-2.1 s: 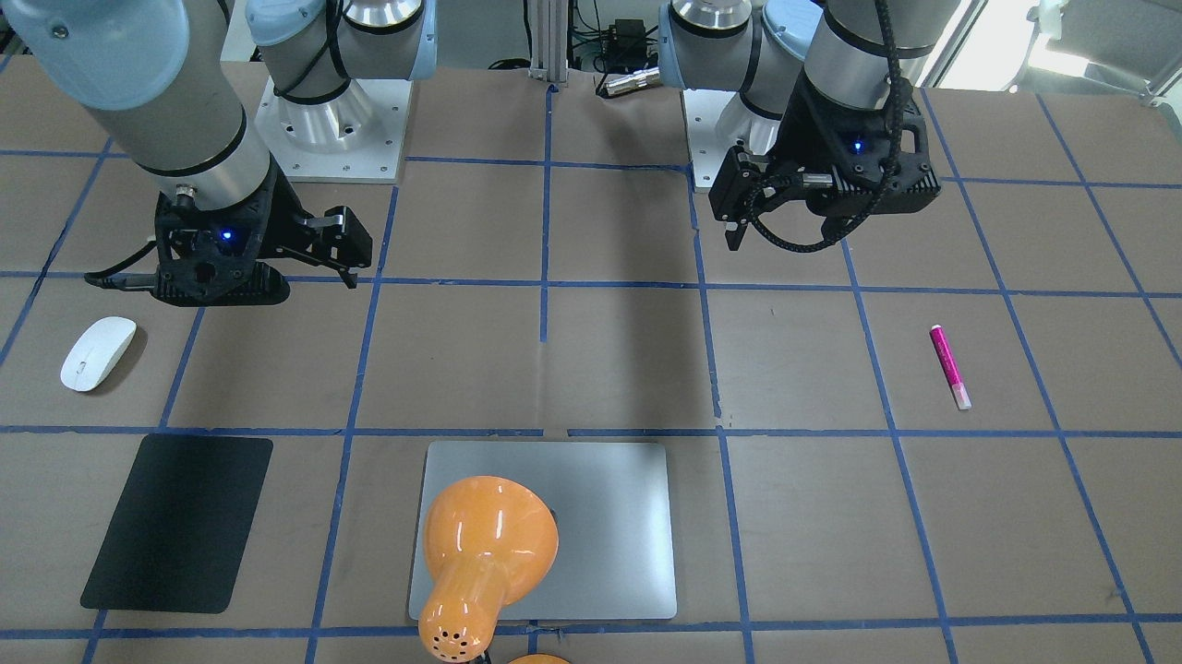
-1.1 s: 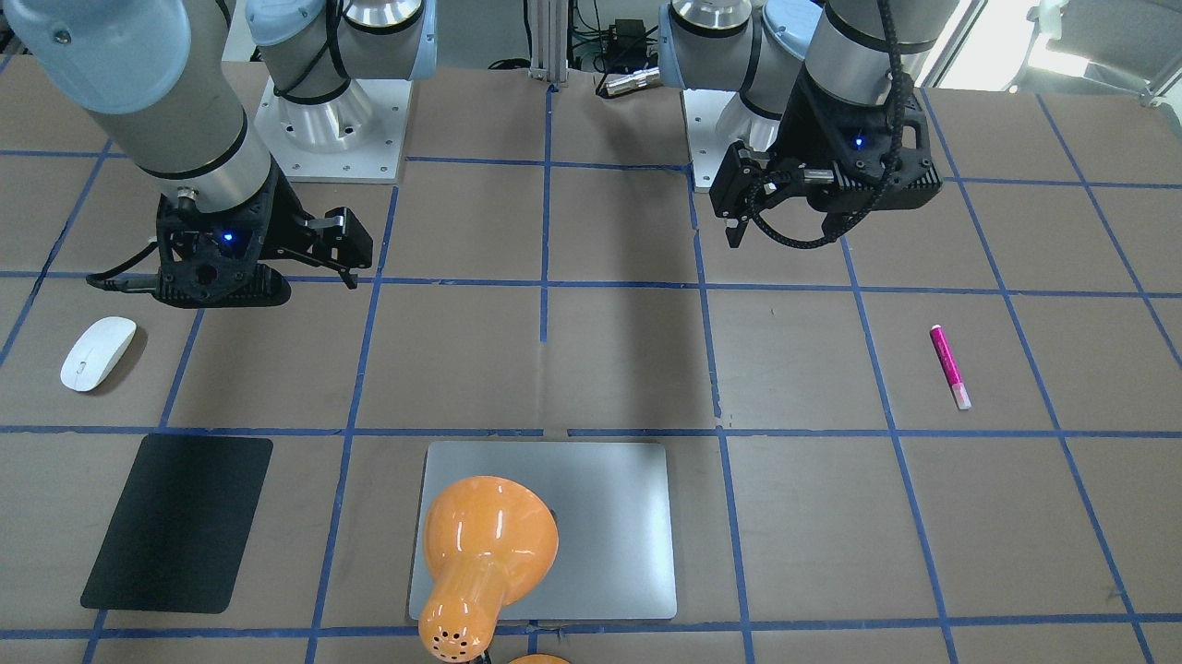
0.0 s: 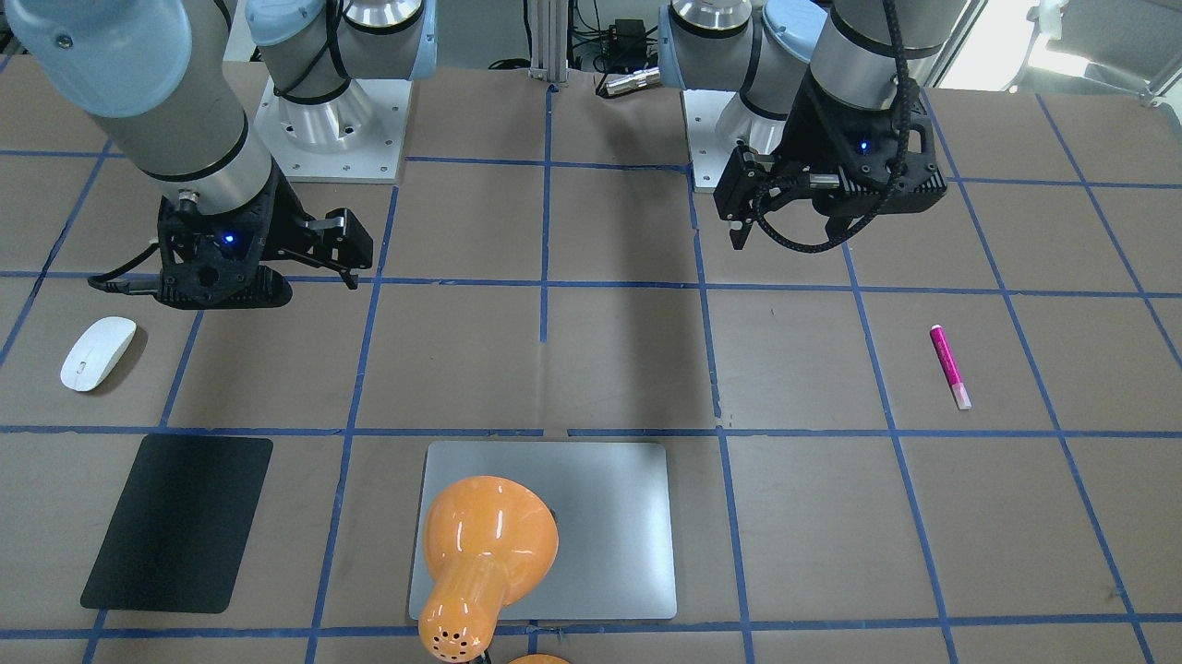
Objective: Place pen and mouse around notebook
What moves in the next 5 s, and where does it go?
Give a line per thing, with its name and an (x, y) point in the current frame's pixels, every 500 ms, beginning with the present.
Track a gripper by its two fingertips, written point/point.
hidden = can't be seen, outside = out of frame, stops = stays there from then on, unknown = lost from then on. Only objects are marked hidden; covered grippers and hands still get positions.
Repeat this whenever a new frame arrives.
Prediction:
white computer mouse: (98, 352) (98, 352) (98, 352) (98, 352) (98, 352) (98, 352) (98, 352) (95, 360) (93, 368) (99, 386) (132, 436)
pink pen: (949, 367) (949, 367) (949, 367) (949, 367) (949, 367) (949, 367) (949, 367) (949, 367) (949, 367) (941, 370) (904, 385)
robot's left gripper: (826, 239)/(739, 244) (831, 236)/(744, 241) (910, 215)/(825, 218) (1032, 211)/(947, 207) (1073, 259)/(1007, 252) (1007, 318)/(949, 314) (989, 338)/(934, 336) (977, 344)/(925, 346) (965, 348)/(922, 350) (948, 353)/(938, 353) (956, 353)/(946, 354)
robot's right gripper: (351, 280)/(262, 283) (346, 285)/(257, 287) (322, 294)/(236, 296) (231, 335)/(155, 333) (169, 326)/(103, 318) (141, 345)/(77, 335) (133, 344)/(70, 335) (136, 349)/(76, 341) (129, 348)/(87, 343) (134, 384)/(86, 381) (200, 488)/(149, 489)

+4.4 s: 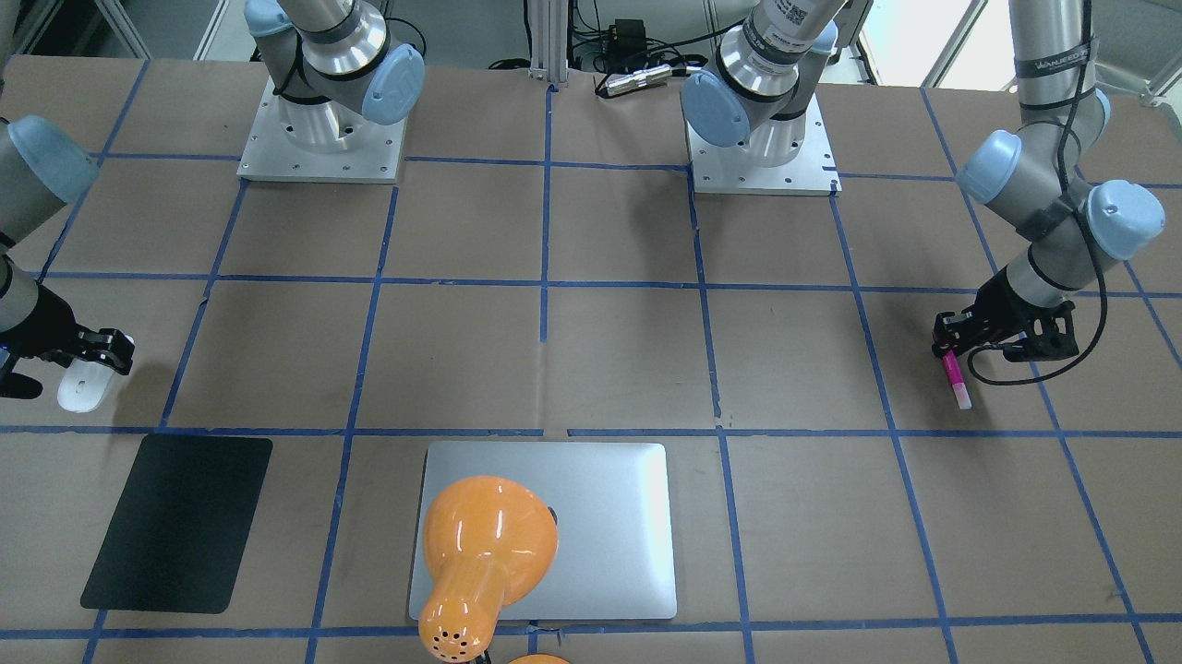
white computer mouse: (91, 374) (124, 424) (157, 474) (190, 523) stops
pink pen: (949, 367) (913, 381) (877, 395) (841, 409) (749, 381) (657, 353) (582, 349) (548, 360) stops
robot's left gripper: (954, 352)/(931, 353) (956, 353)/(946, 353) (907, 368)/(895, 367) (835, 383)/(823, 383) (768, 375)/(759, 381) (647, 343)/(644, 354) (562, 340)/(560, 351) (518, 358)/(517, 369) (521, 355)/(520, 365) (525, 356)/(523, 366) (525, 343)/(518, 381)
robot's right gripper: (127, 369)/(81, 364) (185, 465)/(134, 465) (225, 512)/(175, 515) (224, 510)/(175, 512) (223, 490)/(144, 493) (266, 413)/(179, 424) (307, 318)/(216, 331) (314, 230)/(218, 238) (323, 268)/(227, 276) (341, 281)/(244, 288) (348, 284)/(252, 291)

